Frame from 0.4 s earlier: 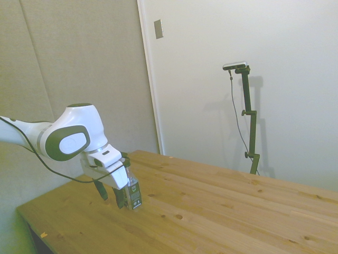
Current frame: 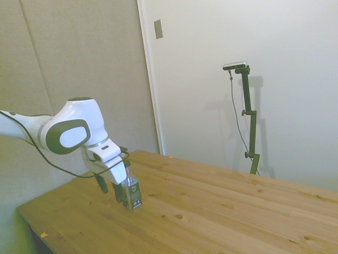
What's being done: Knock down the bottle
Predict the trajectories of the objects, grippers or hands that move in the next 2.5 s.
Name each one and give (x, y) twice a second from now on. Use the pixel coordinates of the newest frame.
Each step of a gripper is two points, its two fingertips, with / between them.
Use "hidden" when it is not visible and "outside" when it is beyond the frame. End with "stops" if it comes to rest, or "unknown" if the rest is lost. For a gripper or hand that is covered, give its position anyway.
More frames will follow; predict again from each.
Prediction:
clear bottle with green cap: (130, 188) (130, 188) (130, 188) (130, 188) (133, 186) (136, 184)
robot gripper: (119, 202)/(106, 193) (112, 188)/(104, 180) (113, 182)/(109, 178) (115, 181)/(114, 178) (125, 173)/(124, 171) (132, 167)/(130, 165)

